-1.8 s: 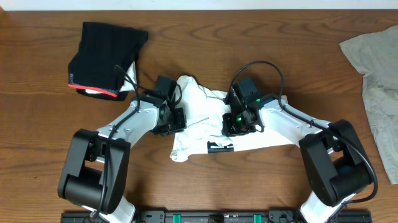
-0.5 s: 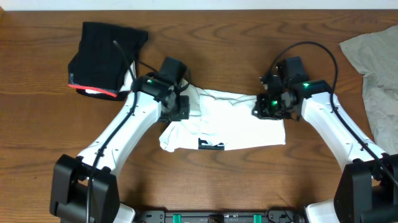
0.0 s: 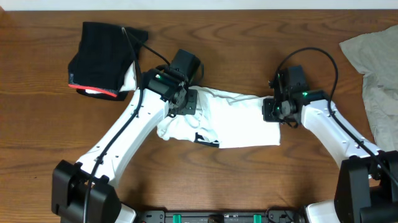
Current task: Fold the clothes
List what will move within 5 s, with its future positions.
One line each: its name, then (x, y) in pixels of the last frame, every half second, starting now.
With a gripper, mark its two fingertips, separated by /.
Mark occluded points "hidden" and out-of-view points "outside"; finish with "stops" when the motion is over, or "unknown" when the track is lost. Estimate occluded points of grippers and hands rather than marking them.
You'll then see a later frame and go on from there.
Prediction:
white shirt with black print: (220, 118) (218, 118) (218, 118) (219, 118) (224, 119) (230, 119) (234, 118) (238, 117) (240, 116) (242, 116) (246, 117)
robot's left gripper: (182, 104)/(182, 104) (182, 102)/(183, 103) (183, 107)/(184, 107) (186, 108)/(187, 108) (193, 105)/(194, 105) (209, 105)/(210, 105) (230, 107)/(230, 107) (250, 106)/(250, 106) (257, 109)/(258, 110) (262, 111)/(262, 112) (265, 113)/(266, 113)
robot's right gripper: (265, 113)/(270, 113) (265, 117)/(269, 117) (263, 117)/(267, 118) (263, 117)/(266, 117) (263, 120)/(265, 120) (262, 120)/(265, 121) (262, 121)/(265, 121) (263, 121)/(264, 121) (263, 121)/(264, 121) (265, 122)/(265, 122) (271, 130)/(272, 130)

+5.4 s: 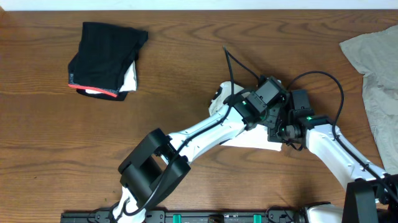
robot's left gripper: (270, 111)/(271, 112) (253, 100)/(281, 109) (183, 69)/(216, 68) (189, 91)/(217, 92) (206, 91)/(231, 93) (198, 91)/(224, 93) (192, 101)/(218, 100) (210, 98)/(232, 96) (227, 101)/(237, 100) (245, 95)/(255, 94) (245, 91)/(266, 90)
robot's right gripper: (274, 133)/(274, 133) (278, 133)/(279, 134) (253, 107)/(258, 106) (235, 119)/(239, 118) (247, 131)/(247, 131) (249, 134)/(250, 134) (255, 137)/(256, 137) (255, 137)/(256, 136) (256, 137)/(256, 137) (257, 140)/(257, 140) (261, 142)/(261, 142)

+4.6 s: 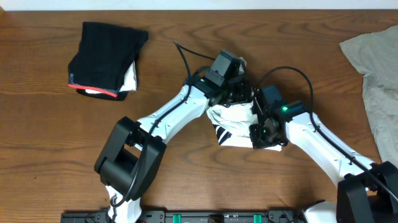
white shirt with black print: (247, 118) (247, 118) (247, 118) (248, 118) (248, 118) (248, 118) (250, 119) (252, 119) (254, 120) stops
robot's left gripper: (247, 95)/(258, 93) (244, 91)/(265, 90) (225, 102)/(248, 102) (228, 102)/(250, 105) (230, 100)/(250, 103) (230, 100)/(250, 103) (241, 98)/(244, 99) (255, 85)/(257, 85) (268, 67)/(270, 67) (212, 71)/(216, 70) (169, 90)/(177, 87)
robot's right gripper: (258, 142)/(258, 142) (261, 142)/(261, 142) (262, 141)/(262, 141) (260, 139)/(260, 139) (247, 136)/(262, 134) (249, 132)/(260, 133) (264, 138)/(264, 138) (275, 141)/(275, 141) (280, 147)/(280, 147) (276, 126)/(289, 129) (260, 107)/(274, 109)

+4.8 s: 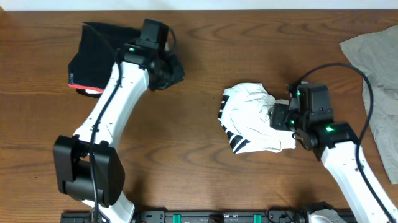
robot's left gripper: (173, 80)/(180, 77) (160, 97)/(170, 93) (158, 99)/(169, 96) (158, 102)/(168, 98) (157, 102)/(168, 98) (149, 105)/(177, 96) stops
robot's right gripper: (268, 111)/(283, 113) (255, 107)/(260, 108) (267, 97)/(267, 97) (277, 85)/(277, 85) (280, 91)/(296, 91) (277, 97)/(285, 99) (251, 117)/(259, 117) (250, 121)/(257, 122) (251, 119)/(255, 120) (247, 116)/(254, 117) (244, 118)/(252, 120)

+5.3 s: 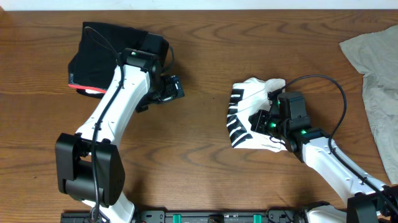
white shirt with black print: (262, 115) (262, 115) (268, 116) stops
robot's right gripper: (249, 119)/(249, 119) (261, 118)/(261, 118) (271, 124)/(271, 124) (270, 123)/(282, 126) (274, 123)/(274, 123) (268, 142)/(268, 142) (266, 123)/(266, 123) (257, 127)/(257, 127) (254, 106)/(254, 106) (256, 106)/(256, 106) (255, 90)/(255, 90)

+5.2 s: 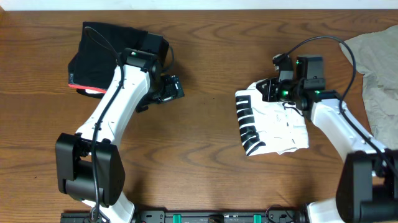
white shirt with black print: (271, 118) (271, 118) (271, 118) (271, 118) (271, 118) (271, 118) (271, 118) (267, 117) (247, 113) (228, 108) (228, 104)
robot's left gripper: (149, 105)/(177, 96) (149, 105)/(177, 96) (149, 105)/(177, 96) (149, 105)/(177, 96) (152, 94)/(180, 84) (208, 94)/(236, 97) (231, 114)/(253, 126) (239, 113)/(258, 126) (223, 118)/(243, 128) (193, 124)/(214, 121) (195, 122)/(216, 118)
robot's right gripper: (257, 87)/(257, 87) (253, 100)/(254, 100) (290, 104)/(290, 104) (287, 140)/(288, 141) (301, 104)/(315, 109) (319, 104)/(348, 119) stops

